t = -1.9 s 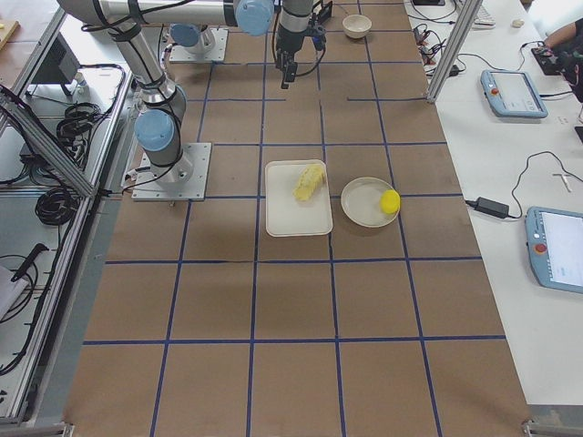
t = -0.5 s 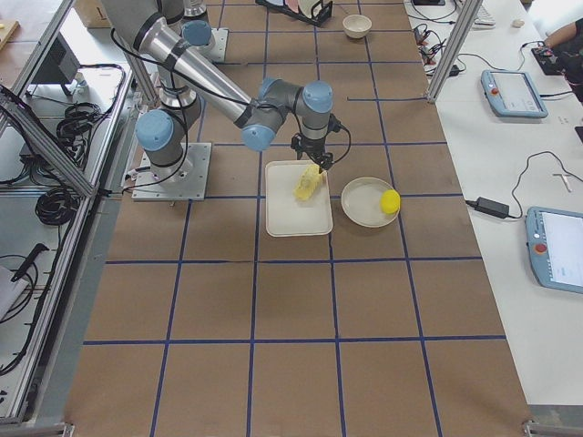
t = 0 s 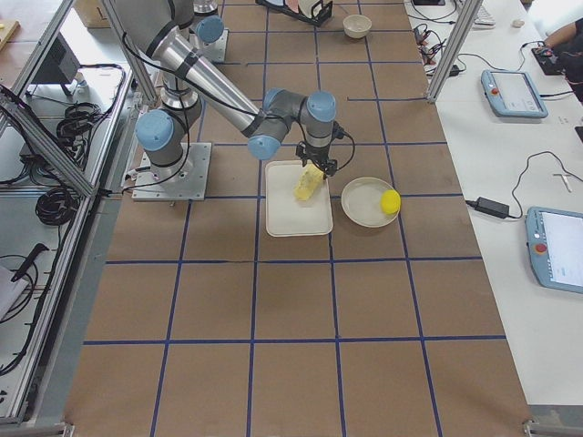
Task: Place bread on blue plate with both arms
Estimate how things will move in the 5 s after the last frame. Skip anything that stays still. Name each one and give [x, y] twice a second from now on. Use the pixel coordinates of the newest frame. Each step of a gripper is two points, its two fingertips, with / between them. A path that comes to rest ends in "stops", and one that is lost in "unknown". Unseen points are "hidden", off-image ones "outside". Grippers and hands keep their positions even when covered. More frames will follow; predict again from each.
yellow bread: [309, 182] [307, 183] [302, 165] [296, 137] [290, 109] [286, 94] [284, 83] [282, 75] stops
left gripper: [325, 178]/[304, 167] [320, 179]/[309, 171] [315, 161]/[308, 154] [310, 134]/[305, 128] [306, 107]/[302, 101] [302, 91]/[299, 86] [298, 81]/[296, 75] [296, 74]/[294, 68] stops

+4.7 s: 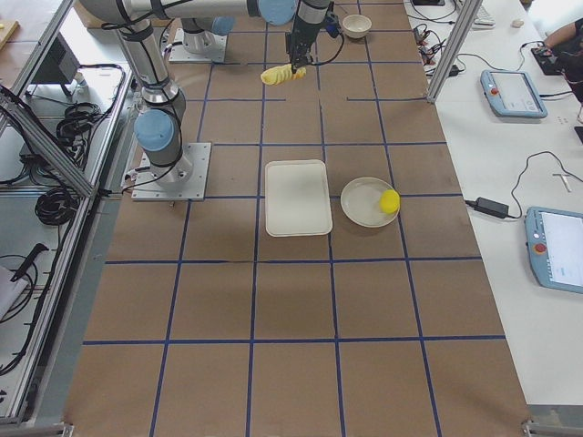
yellow bread: [282, 74] [283, 74] [283, 74] [296, 73] [310, 71] [322, 72] [323, 80] [325, 89] [328, 98] stops
left gripper: [296, 72]/[294, 66] [296, 72]/[295, 66] [297, 72]/[295, 66] [309, 71]/[306, 66] [322, 69]/[319, 65] [334, 70]/[329, 65] [334, 77]/[330, 73] [336, 85]/[331, 80] [341, 88]/[327, 76] [327, 90]/[312, 74] [313, 91]/[298, 73]
right gripper: outside outside outside outside outside [332, 68]/[335, 65] [334, 74]/[336, 71] [336, 79]/[338, 77] [341, 69]/[346, 66] outside outside

